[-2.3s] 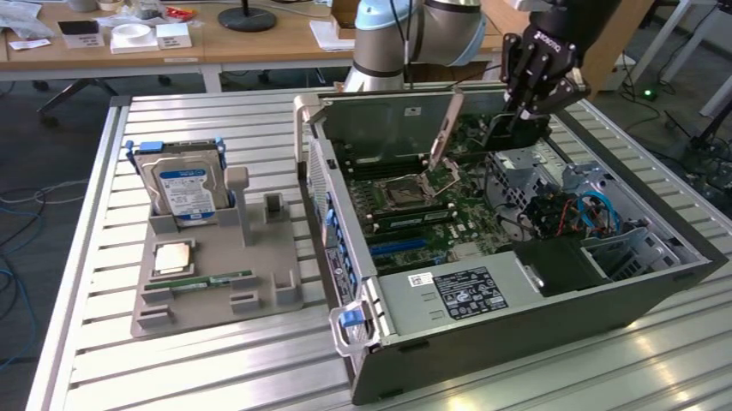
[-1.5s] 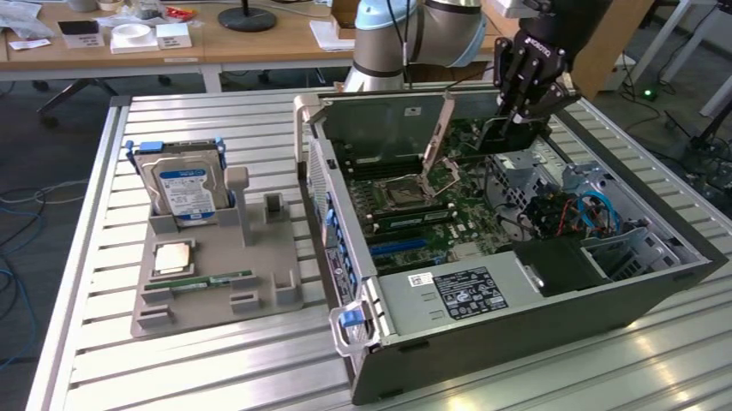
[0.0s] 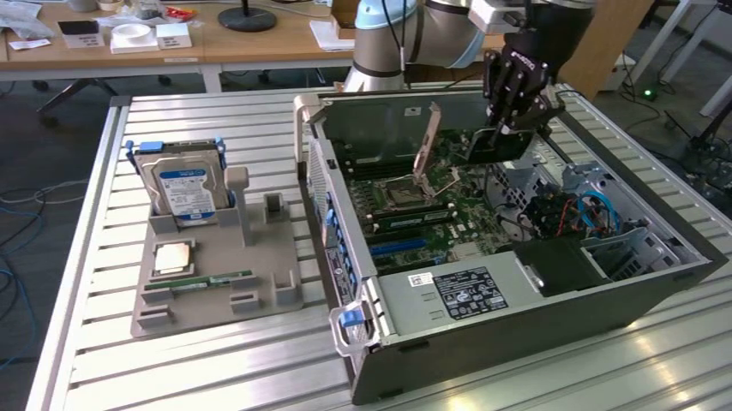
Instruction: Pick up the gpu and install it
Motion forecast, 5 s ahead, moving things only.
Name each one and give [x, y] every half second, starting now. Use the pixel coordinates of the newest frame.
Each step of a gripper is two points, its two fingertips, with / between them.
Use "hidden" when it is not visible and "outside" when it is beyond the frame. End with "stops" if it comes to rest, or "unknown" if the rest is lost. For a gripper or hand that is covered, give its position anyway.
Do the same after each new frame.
graphics card with metal bracket: [470, 145] [463, 151] [457, 158] [452, 164] [447, 170] [441, 176] [438, 181] [435, 185] [433, 188] stops
gripper: [429, 130]/[436, 139] [424, 137]/[430, 145] [418, 143]/[424, 151] [412, 149]/[418, 158] [407, 155]/[413, 163] [403, 160]/[409, 169] [399, 166]/[405, 174] [395, 171]/[400, 179] [393, 174]/[398, 182] stops

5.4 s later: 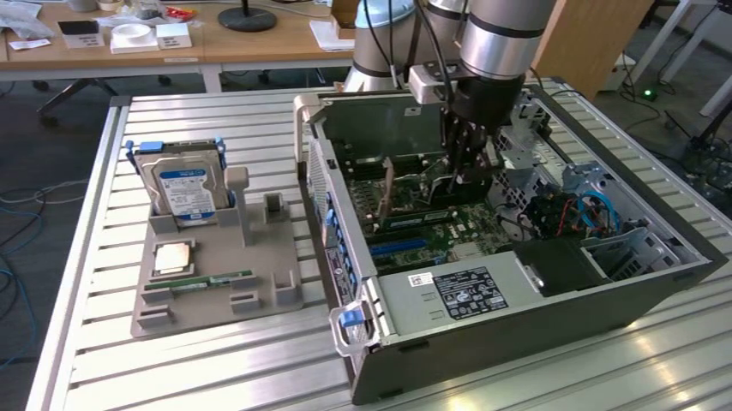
graphics card with metal bracket: [431, 192] [429, 196] [427, 199] [427, 202] [427, 204] [426, 207] [425, 210] stops
gripper: [392, 179]/[397, 188] [392, 183]/[396, 191] [389, 186]/[393, 195] [388, 188]/[393, 196] [388, 191]/[392, 199] [389, 195]/[393, 203] [388, 198]/[393, 206] stops

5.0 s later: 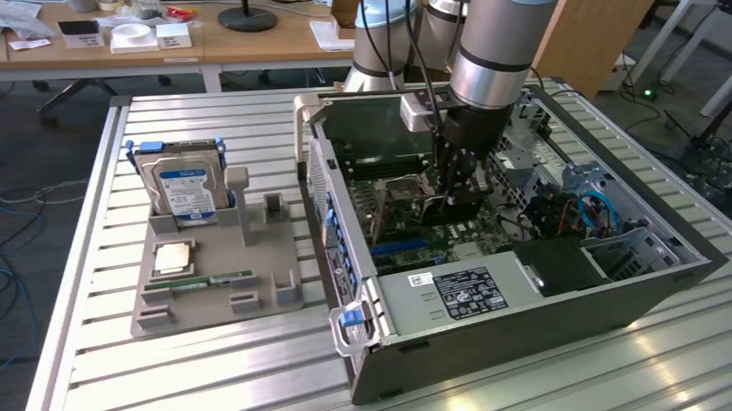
gripper: [386, 200]/[390, 208] [385, 200]/[390, 208] [385, 200]/[390, 208] [382, 201]/[387, 209] [379, 201]/[384, 210] [379, 203]/[383, 211] [378, 204]/[382, 212] [377, 202]/[381, 211] [376, 203]/[381, 212] [373, 204]/[377, 213] [372, 206]/[376, 215]

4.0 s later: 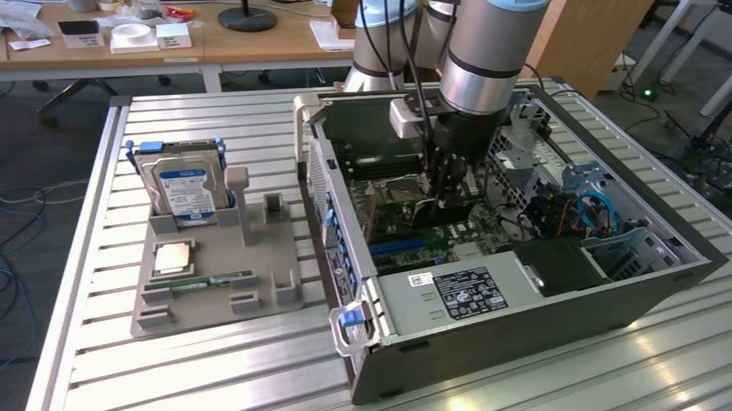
graphics card with metal bracket: [416, 213] [414, 214] [412, 215] [410, 216] [409, 216] [408, 217] stops
gripper: [376, 203]/[381, 212] [373, 204]/[377, 213] [372, 206]/[376, 215] [370, 208]/[375, 216] [369, 208]/[374, 217] [368, 209]/[372, 218] [366, 210]/[371, 219] stops

